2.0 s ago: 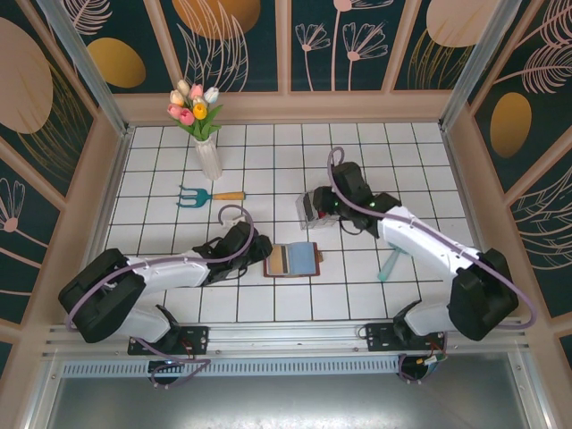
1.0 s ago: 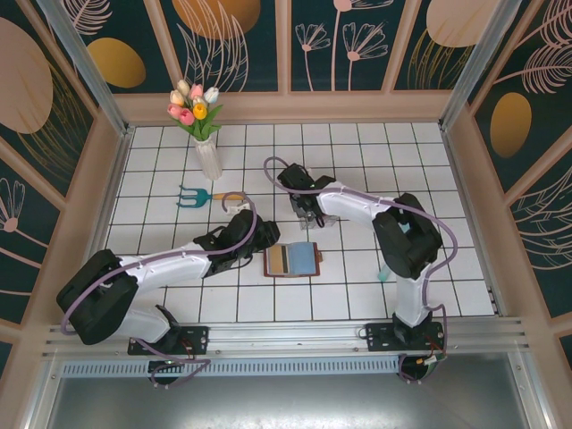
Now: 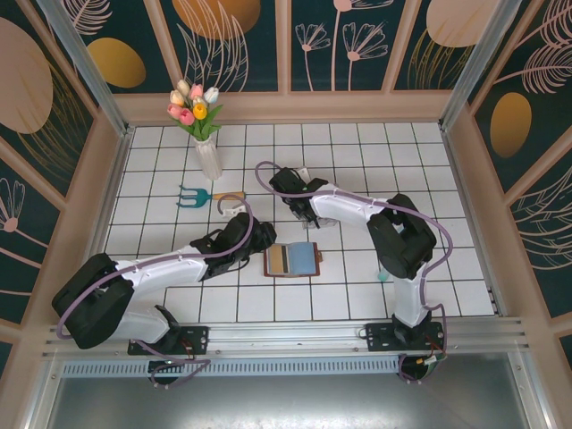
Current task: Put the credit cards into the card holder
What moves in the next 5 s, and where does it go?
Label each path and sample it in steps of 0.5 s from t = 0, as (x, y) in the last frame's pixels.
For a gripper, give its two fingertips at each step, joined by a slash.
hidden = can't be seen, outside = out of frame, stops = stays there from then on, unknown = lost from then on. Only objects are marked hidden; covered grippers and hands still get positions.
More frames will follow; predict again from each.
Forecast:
black credit card: hidden hidden hidden hidden hidden (312, 206) (313, 206) hidden hidden hidden (309, 193)
robot's right gripper: (313, 200)/(316, 199) (314, 197)/(314, 197) (318, 196)/(319, 195) (317, 198)/(319, 197) (313, 202)/(315, 202) (310, 203)/(316, 202) (312, 202)/(322, 199) (316, 201)/(325, 198) (321, 198)/(321, 197) (320, 193)/(320, 193) (320, 191)/(321, 191)

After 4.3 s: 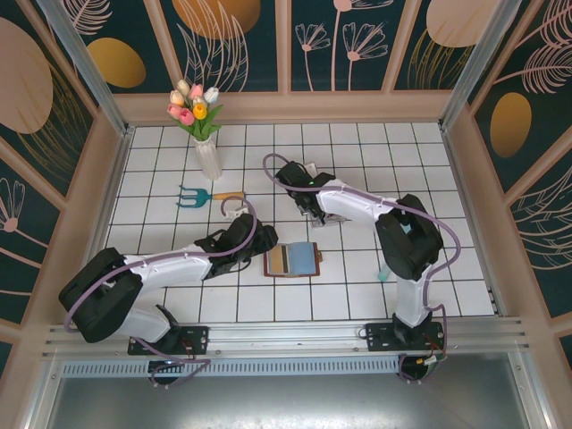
black credit card: hidden (310, 193) (305, 195) (298, 197) (291, 200) (288, 229) (286, 253) (287, 256) (289, 256) (291, 256) (295, 258)
robot's left gripper: (258, 239)/(272, 234) (259, 240)/(273, 234) (264, 227)/(277, 218) (285, 201)/(289, 194) (287, 200)/(287, 199) (279, 247)/(279, 247) (280, 253)/(280, 253) (285, 256)/(285, 256) (287, 257)/(287, 256) (282, 256)/(282, 256) (290, 260)/(290, 260)
robot's right gripper: (320, 196)/(320, 196) (320, 191)/(320, 191) (318, 182)/(318, 182) (305, 184)/(305, 184) (307, 191)/(309, 193) (324, 245)/(331, 249) (321, 243)/(327, 246) (316, 251)/(319, 253) stops

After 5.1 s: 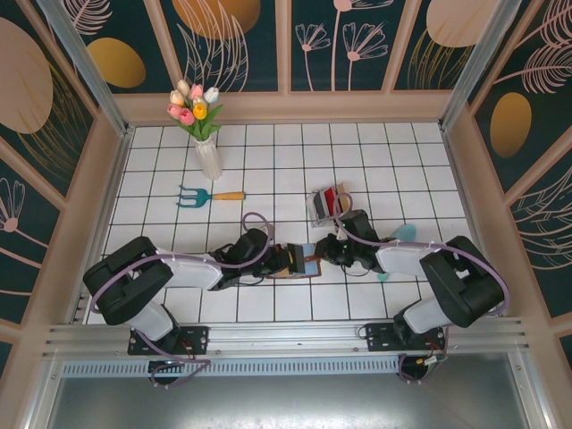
black credit card: (296, 258) (304, 259) (302, 260) (304, 260) (304, 260) (299, 262) (299, 263) (303, 262) (308, 260) stops
robot's left gripper: (290, 259)/(290, 259) (298, 259)/(299, 259) (290, 263)/(295, 262) (294, 263)/(296, 262) (288, 261)/(292, 260) (277, 255)/(283, 253) (265, 255)/(273, 253) (270, 260)/(275, 260) stops
robot's right gripper: (315, 251)/(318, 253) (316, 251)/(318, 252) (316, 251)/(319, 252) (316, 251)/(319, 252) (322, 250)/(326, 252) (303, 243)/(307, 244) (293, 257)/(296, 257) (315, 258)/(319, 258) (336, 254)/(341, 255) (348, 256)/(352, 257) (351, 240)/(356, 241)

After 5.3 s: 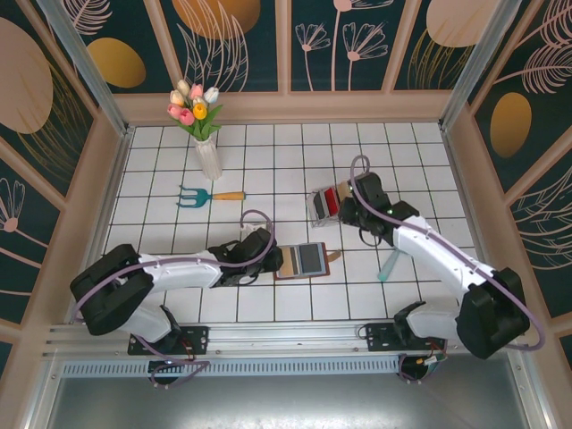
red credit card: (332, 201) (332, 201) (332, 201) (332, 201) (334, 201) hidden hidden (302, 192) (299, 192) (301, 207) (305, 228)
robot's left gripper: (272, 257)/(279, 256) (269, 237)/(280, 234) (269, 237)/(280, 235) (270, 238)/(281, 236) (270, 239)/(281, 237) (270, 239)/(281, 237) (271, 236)/(282, 233) (281, 211)/(288, 204) (292, 198)/(293, 197) (294, 199)/(294, 198) (286, 210)/(291, 204)
robot's right gripper: (345, 210)/(354, 212) (337, 194)/(343, 194) (332, 194)/(339, 193) (333, 194)/(338, 193) (338, 191)/(339, 191) (340, 190)/(340, 190) (338, 179)/(338, 179) (316, 181)/(316, 181) (304, 182)/(305, 183) (303, 186)/(306, 188) (311, 196)/(312, 196)

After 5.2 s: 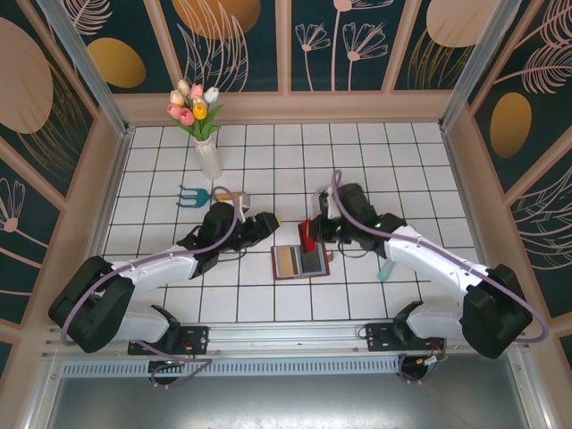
black credit card: (310, 258) (309, 258) (307, 257) (306, 256) (302, 252) (295, 250) (289, 253) stops
red credit card: (307, 236) (312, 243) (317, 250) (319, 254) (312, 249) (304, 247) (303, 249) (304, 253) (302, 254) (299, 253) (296, 253)
robot's left gripper: (270, 228)/(280, 221) (267, 255)/(281, 250) (267, 256)/(280, 252) (272, 259)/(278, 257) (275, 256)/(279, 255) (278, 253)/(280, 252) (265, 252)/(276, 248) (268, 255)/(278, 251) stops
robot's right gripper: (310, 229)/(310, 229) (325, 244)/(325, 244) (327, 247)/(328, 247) (325, 245)/(325, 245) (315, 240)/(315, 240) (305, 244)/(305, 244) (310, 243)/(310, 243) (307, 246)/(308, 246) (305, 248)/(306, 248) (303, 247)/(303, 247) (294, 247)/(294, 247)

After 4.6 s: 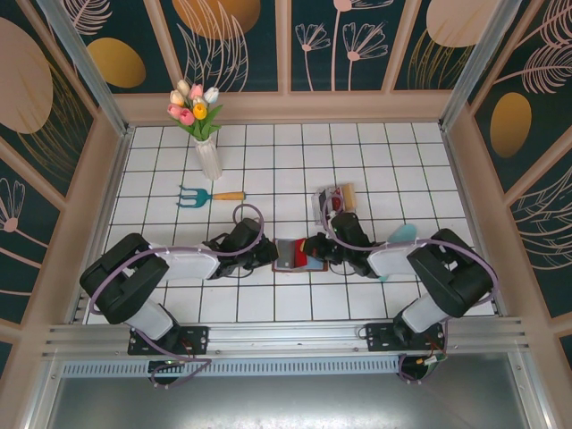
red credit card: (299, 253) (296, 253) (292, 253) (290, 253) stops
robot's left gripper: (273, 254)/(276, 253) (272, 255)/(275, 254) (272, 255)/(275, 254) (272, 255)/(275, 254) (272, 255)/(275, 254) (272, 255)/(275, 254) (267, 255)/(271, 253) (262, 246)/(273, 242) (270, 234)/(283, 230) stops
robot's right gripper: (303, 247)/(303, 247) (293, 246)/(294, 247) (299, 249)/(303, 250) (291, 247)/(293, 248) (298, 245)/(302, 246) (294, 249)/(296, 249) (303, 228)/(309, 229) (332, 192)/(341, 192) (322, 199)/(333, 196) (326, 199)/(335, 195) (329, 196)/(334, 194)

